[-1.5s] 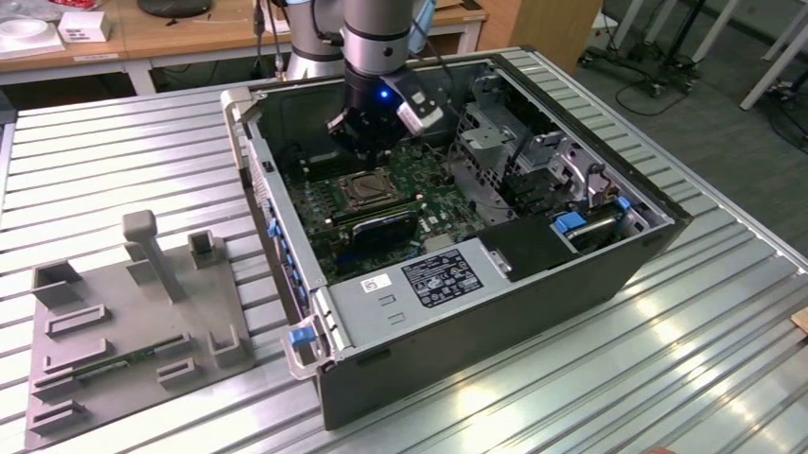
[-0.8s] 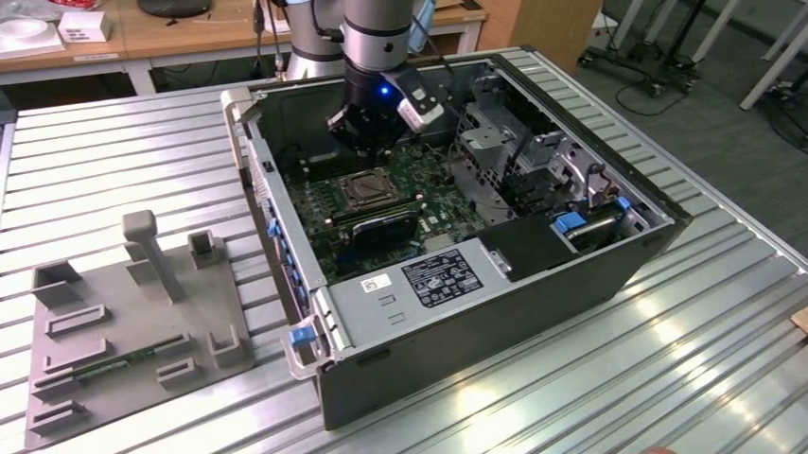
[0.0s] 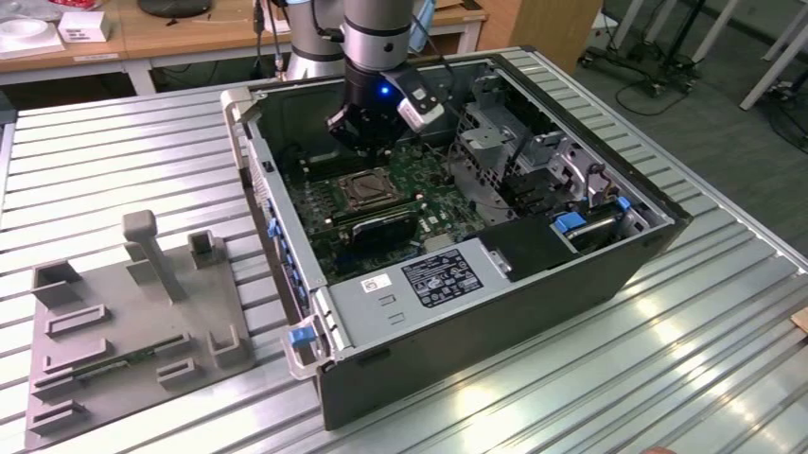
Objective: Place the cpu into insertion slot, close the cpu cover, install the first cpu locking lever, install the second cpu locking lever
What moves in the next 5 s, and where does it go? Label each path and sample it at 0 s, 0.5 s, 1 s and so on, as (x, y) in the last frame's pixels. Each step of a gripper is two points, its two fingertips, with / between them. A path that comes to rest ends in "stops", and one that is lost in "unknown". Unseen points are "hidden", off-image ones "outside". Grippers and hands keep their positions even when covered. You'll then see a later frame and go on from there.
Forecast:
gripper: (371, 169)/(371, 169) (372, 170)/(371, 170) (372, 171)/(372, 171) (373, 172)/(373, 172) (375, 175)/(374, 175) (377, 178)/(377, 178) (380, 182)/(379, 182) stops

